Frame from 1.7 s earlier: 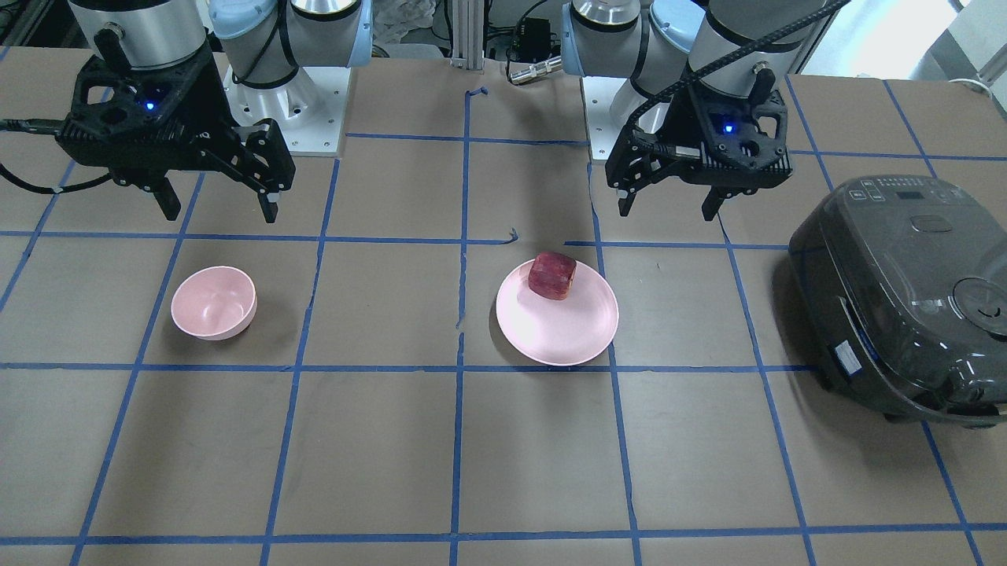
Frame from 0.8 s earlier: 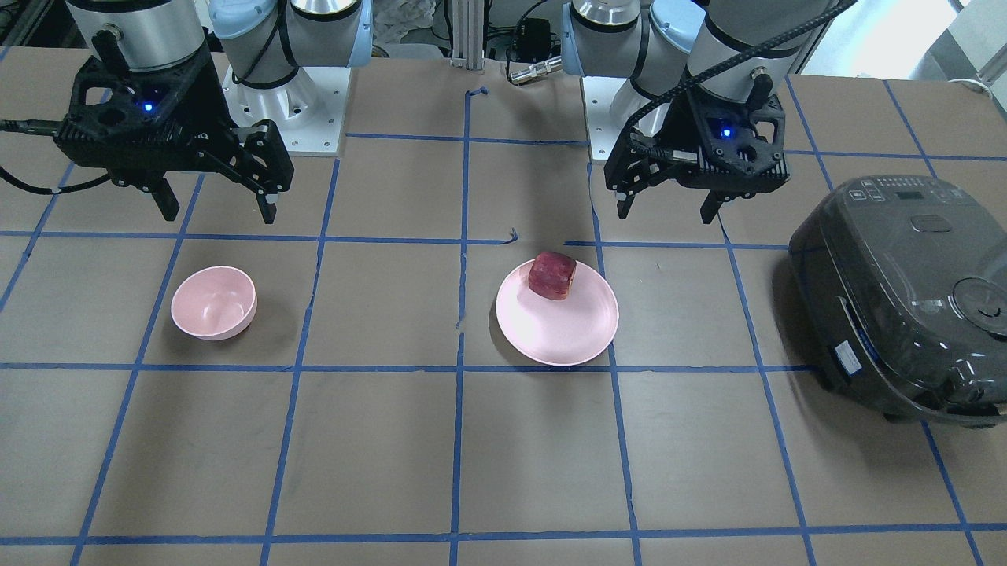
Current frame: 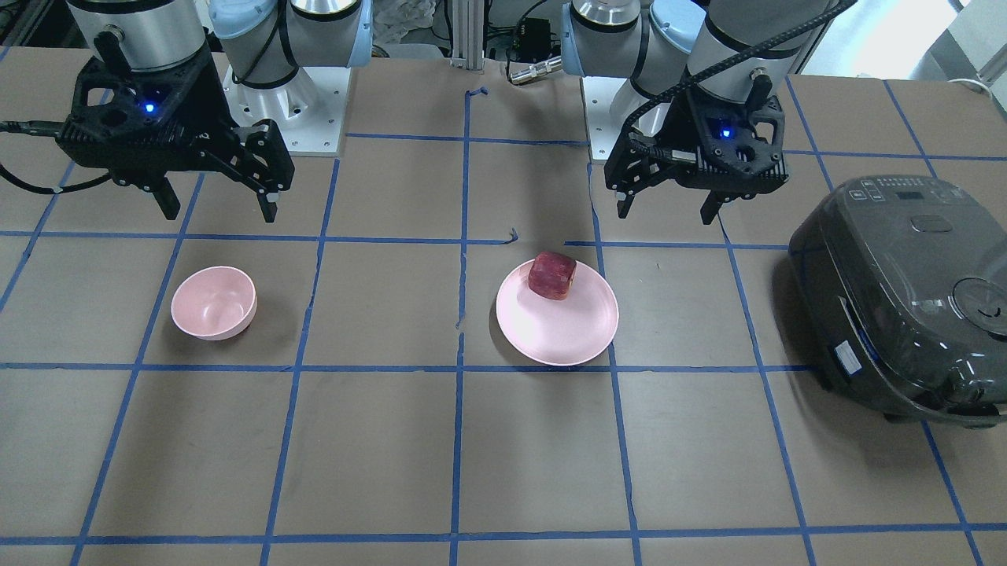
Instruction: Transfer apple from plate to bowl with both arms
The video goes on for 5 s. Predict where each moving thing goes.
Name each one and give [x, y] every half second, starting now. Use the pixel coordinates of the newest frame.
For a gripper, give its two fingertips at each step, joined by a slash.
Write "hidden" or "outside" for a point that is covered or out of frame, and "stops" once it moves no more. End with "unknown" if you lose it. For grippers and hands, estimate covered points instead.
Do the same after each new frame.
small pink bowl: [214, 303] [214, 303] [214, 303] [214, 303] [214, 303] [214, 303] [214, 303] [214, 303] [224, 311] [236, 322] [298, 317]
robot's left gripper: [701, 219]/[626, 215] [701, 219]/[625, 215] [700, 220]/[625, 215] [691, 219]/[616, 212] [621, 238]/[554, 223] [583, 273]/[527, 255] [580, 283]/[528, 266] [576, 281]/[527, 261] [574, 288]/[527, 268] [575, 294]/[530, 275] [578, 295]/[540, 281]
robot's right gripper: [272, 216]/[183, 213] [272, 215]/[183, 213] [271, 215]/[183, 212] [259, 216]/[169, 212] [174, 227]/[85, 218] [109, 246]/[26, 241] [168, 294]/[101, 292] [216, 310]/[165, 309] [197, 313]/[193, 313] [198, 323]/[194, 323] [287, 323]/[284, 322]

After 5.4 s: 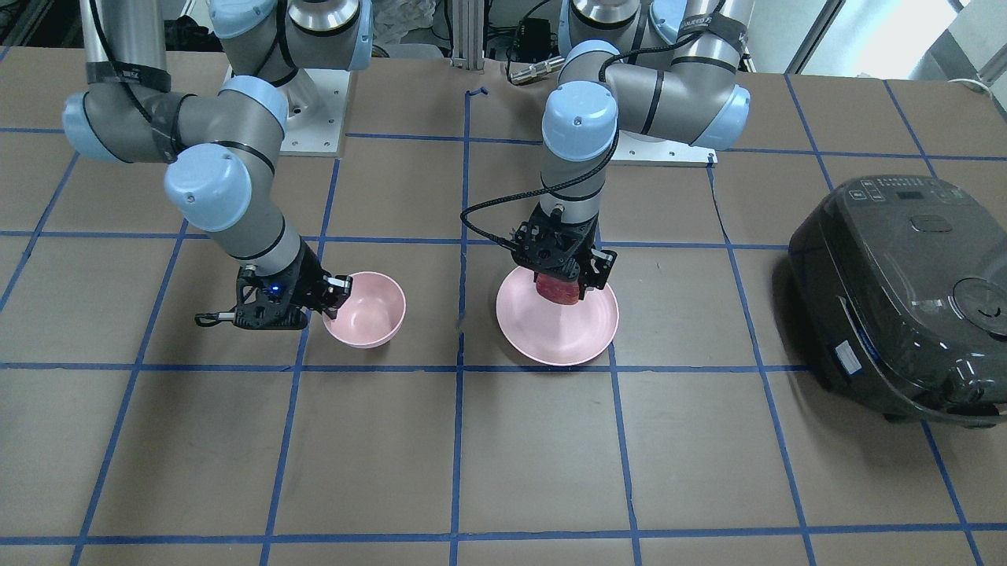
red apple: [557, 283] [545, 285] [515, 290] [474, 295] [436, 301] [415, 303] [395, 306] [381, 309] stops
robot's left gripper: [582, 297]/[541, 283] [571, 295]/[527, 287] [541, 293]/[495, 294] [487, 296]/[439, 304] [430, 310]/[384, 319] [413, 311]/[368, 314] [409, 305]/[365, 308] [412, 306]/[367, 309] [414, 308]/[366, 310] [444, 314]/[390, 314] [538, 307]/[477, 298]
robot's right gripper: [346, 307]/[343, 307] [354, 310]/[320, 311] [279, 277]/[206, 275] [221, 182]/[131, 176] [229, 179]/[140, 172] [237, 195]/[147, 186] stops

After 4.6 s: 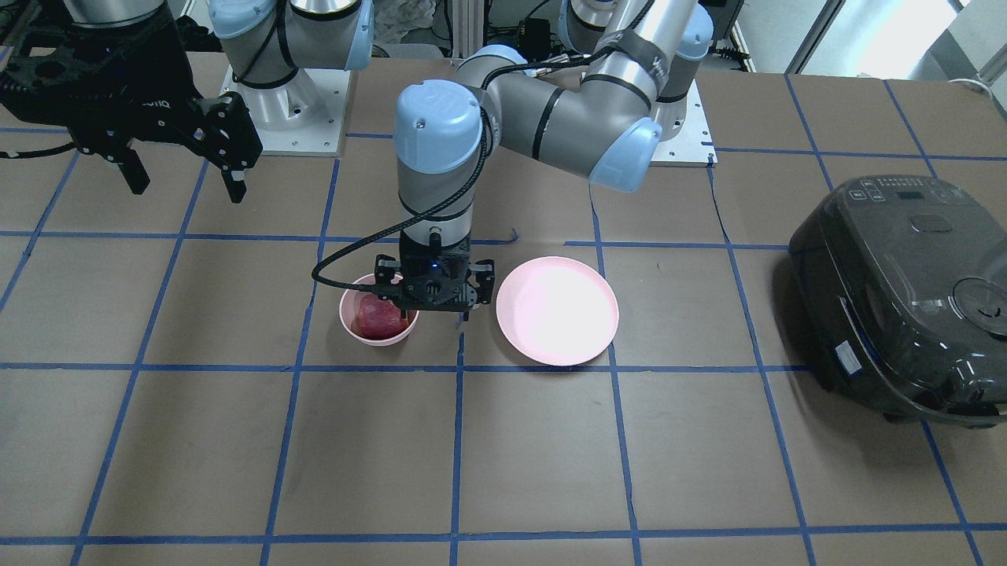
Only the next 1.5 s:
robot's left gripper: [459, 316]/[404, 315] [565, 299]/[502, 290] [682, 257]/[614, 253] [719, 224]/[642, 222]

